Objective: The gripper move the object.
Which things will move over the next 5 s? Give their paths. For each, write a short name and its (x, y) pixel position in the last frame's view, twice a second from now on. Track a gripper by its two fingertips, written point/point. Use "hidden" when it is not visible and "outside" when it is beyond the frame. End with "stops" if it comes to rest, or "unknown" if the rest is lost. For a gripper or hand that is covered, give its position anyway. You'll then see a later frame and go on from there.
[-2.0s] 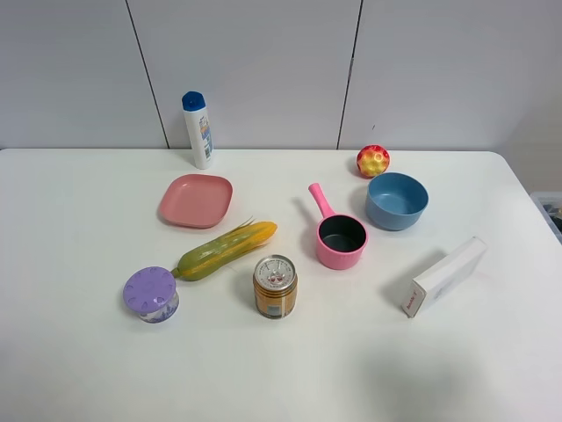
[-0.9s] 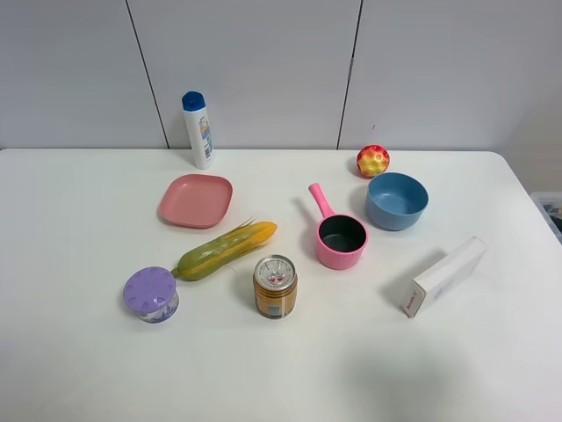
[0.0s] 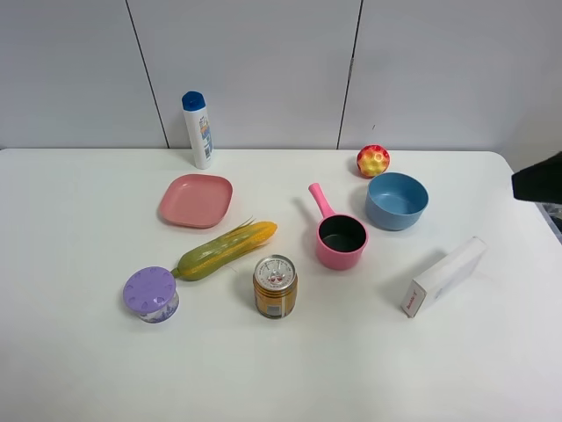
black robot gripper: (514, 188)/(544, 193) (410, 163)/(466, 160) (329, 223)/(379, 198) (252, 281)/(296, 236) (255, 304)/(299, 254) (255, 310)/(297, 261) (251, 302)/(293, 256) (258, 316)/(299, 268) (262, 312)/(298, 269) (262, 307)/(292, 273) (262, 300)/(292, 266)

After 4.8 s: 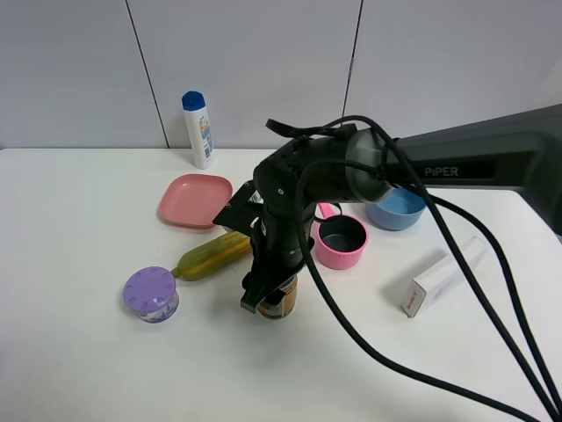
gold drink can: (276, 287) (280, 270) (332, 243) (384, 216) (427, 187) (414, 157) (398, 164) (403, 164) (414, 169) (408, 181) (399, 189)
black robot gripper: (262, 307)/(292, 273) (265, 290)/(295, 256) (316, 257)/(350, 228) (367, 225)/(404, 200) (409, 193)/(449, 171) (397, 160)/(435, 144) (381, 169)/(419, 154) (387, 168)/(424, 153) (397, 173)/(435, 158) (390, 184)/(428, 169) (382, 191)/(420, 177)

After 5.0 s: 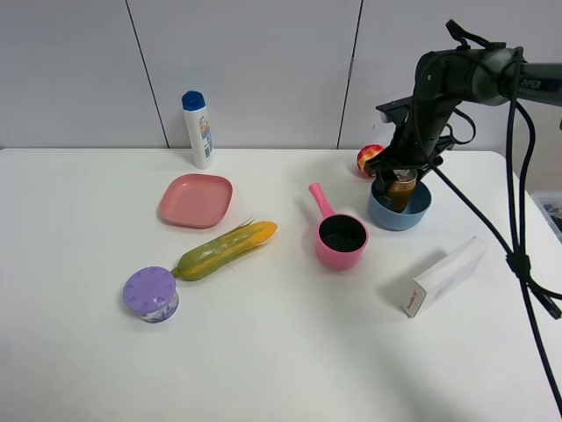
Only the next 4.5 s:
black robot gripper: (381, 192)/(420, 178) (381, 191)/(423, 178) (386, 183)/(433, 168) (420, 122)/(478, 105) outside outside outside outside outside outside

